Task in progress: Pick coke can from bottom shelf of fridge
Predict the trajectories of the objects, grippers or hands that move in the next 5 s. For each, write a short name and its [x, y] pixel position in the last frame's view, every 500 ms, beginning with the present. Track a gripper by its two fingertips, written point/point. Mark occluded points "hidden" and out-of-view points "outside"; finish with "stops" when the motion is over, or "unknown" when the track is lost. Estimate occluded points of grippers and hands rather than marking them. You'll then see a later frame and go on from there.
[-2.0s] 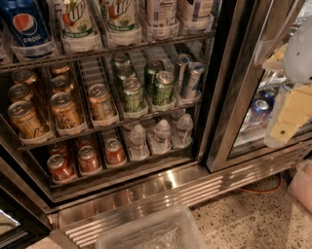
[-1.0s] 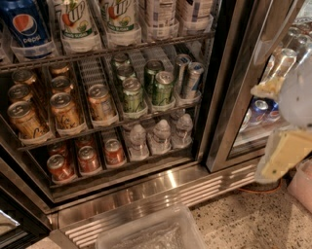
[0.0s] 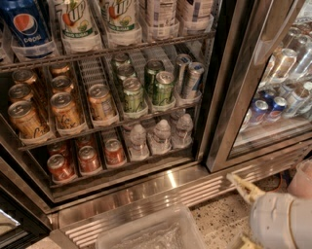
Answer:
robot gripper with yellow fingers: [228, 176]/[227, 247] [211, 194]/[204, 247] [201, 202]/[188, 247] [189, 196]/[174, 247] [171, 192]/[155, 247] [155, 190]/[140, 247] [149, 185]/[133, 247] [149, 180]/[128, 245] [145, 177]/[120, 241] [139, 175]/[111, 237] [133, 172]/[102, 233]

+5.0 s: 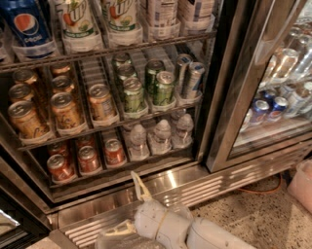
robot gripper with yellow fingers: [133, 172]/[102, 233] [126, 168]/[101, 227] [120, 169]/[97, 228] [115, 170]/[93, 229] [112, 170]/[89, 229] [105, 169]/[80, 228] [97, 166]/[68, 223] [89, 166]/[61, 225] [86, 167]/[58, 224] [82, 165]/[53, 221] [78, 162]/[49, 217]

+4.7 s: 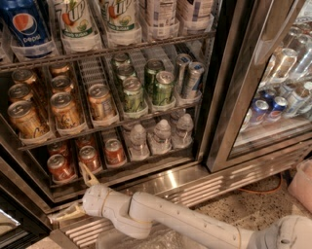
robot gripper with yellow fingers: [80, 163]/[49, 219] [78, 161]/[48, 217] [75, 162]/[47, 213] [72, 165]/[44, 210] [72, 167]/[40, 210] [71, 167]/[41, 207] [70, 168]/[42, 204] [70, 167]/[42, 201] [71, 165]/[44, 197] [72, 164]/[45, 193] [73, 163]/[46, 191]

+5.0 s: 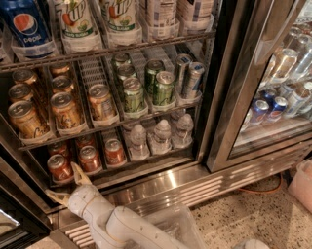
red coke can: [60, 168] [60, 168] [60, 168] [60, 167] [60, 165] [61, 167] [61, 169] [61, 170] [60, 170] [57, 173] [57, 178]
red coke can: [59, 153] [59, 153] [59, 153] [59, 152] [58, 151] [58, 152] [58, 153] [58, 153] [59, 155] [59, 162] [59, 167]
robot gripper with yellow fingers: [73, 163]/[46, 191] [73, 162]/[47, 189] [72, 159]/[48, 183] [71, 155]/[48, 176] [69, 154]/[47, 173] [68, 155]/[47, 175] [67, 156]/[48, 177] [67, 157]/[48, 177] [65, 157]/[47, 178] [60, 157]/[43, 181] [59, 160]/[42, 189]

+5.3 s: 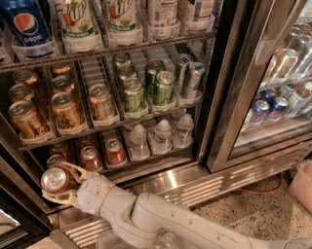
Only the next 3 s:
red coke can: [58, 181] [78, 196] [98, 207] [112, 211] [117, 208] [120, 199] [122, 191]
robot gripper with yellow fingers: [61, 163]/[43, 195] [79, 178]/[63, 212] [99, 188]/[82, 222] [115, 192]/[97, 227] [122, 188]/[103, 222] [125, 180]/[104, 212] [128, 172]/[106, 202]

